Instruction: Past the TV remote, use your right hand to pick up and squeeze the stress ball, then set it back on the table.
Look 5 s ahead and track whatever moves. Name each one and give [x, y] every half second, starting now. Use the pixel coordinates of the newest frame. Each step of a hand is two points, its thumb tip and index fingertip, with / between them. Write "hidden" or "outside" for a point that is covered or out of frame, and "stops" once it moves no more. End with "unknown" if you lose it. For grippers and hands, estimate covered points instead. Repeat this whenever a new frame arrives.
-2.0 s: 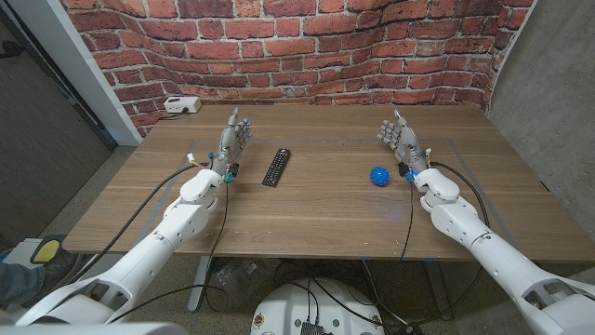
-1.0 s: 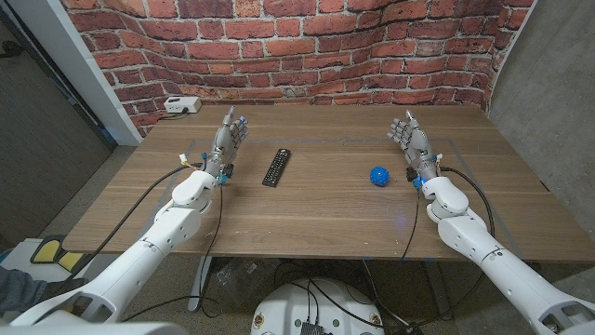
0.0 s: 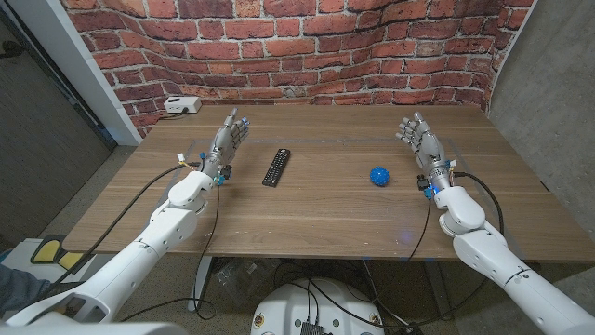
right robot hand: [417, 114]/[404, 119] [416, 117]/[405, 122] [414, 123]/[406, 125] [405, 128]/[406, 128] [398, 135]/[405, 129] [391, 140]/[404, 130] [385, 144]/[400, 131] [380, 148]/[396, 133] [376, 152]/[390, 137] [371, 156]/[385, 142] [369, 159]/[385, 146]

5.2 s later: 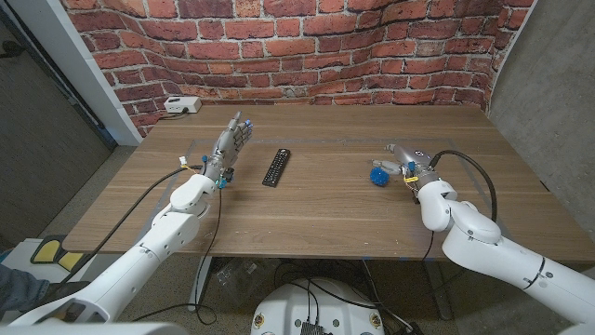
blue spiky stress ball: [379, 176] [379, 176] [379, 176] [379, 176] [379, 176] [379, 175] [379, 175] [378, 174] [380, 168] [381, 162] [382, 156]
right robot hand: [369, 161]/[386, 148] [368, 165]/[384, 152] [367, 170]/[382, 156] [367, 174]/[381, 160] [368, 176]/[381, 162] [370, 179]/[380, 165] [370, 179]/[380, 165] [370, 179]/[380, 165] [372, 174]/[381, 159] [374, 167]/[382, 152] [375, 162]/[383, 147]

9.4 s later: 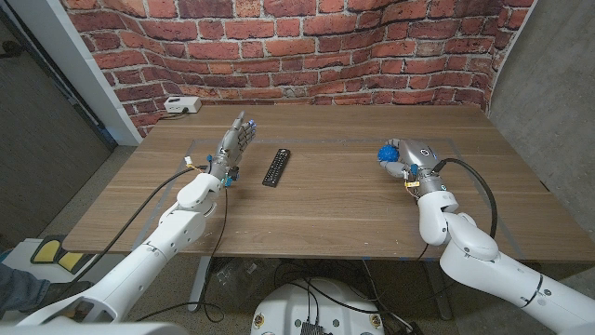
blue spiky stress ball: [389, 154] [388, 158] [388, 161] [387, 164] [388, 166] stops
right robot hand: [380, 163]/[387, 144] [380, 165]/[387, 147] [379, 167]/[387, 150] [379, 169]/[388, 154] [381, 172]/[389, 156] [381, 173]/[390, 158] [380, 174]/[390, 159] [378, 174]/[390, 157] [375, 173]/[390, 155] [370, 165]/[387, 148] [367, 154]/[385, 141]

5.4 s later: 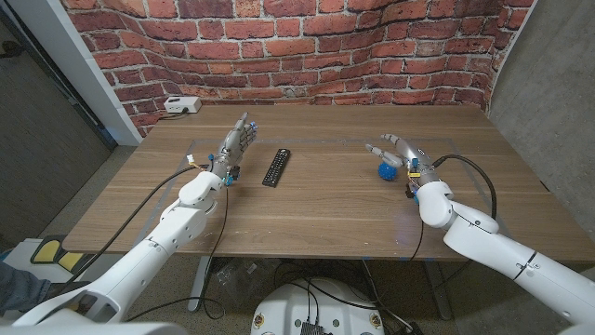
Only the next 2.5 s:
right robot hand: [366, 146]/[381, 137] [368, 135]/[377, 129] [376, 127]/[380, 125] [385, 120]/[382, 121] [393, 113]/[385, 118] [397, 111]/[387, 117]

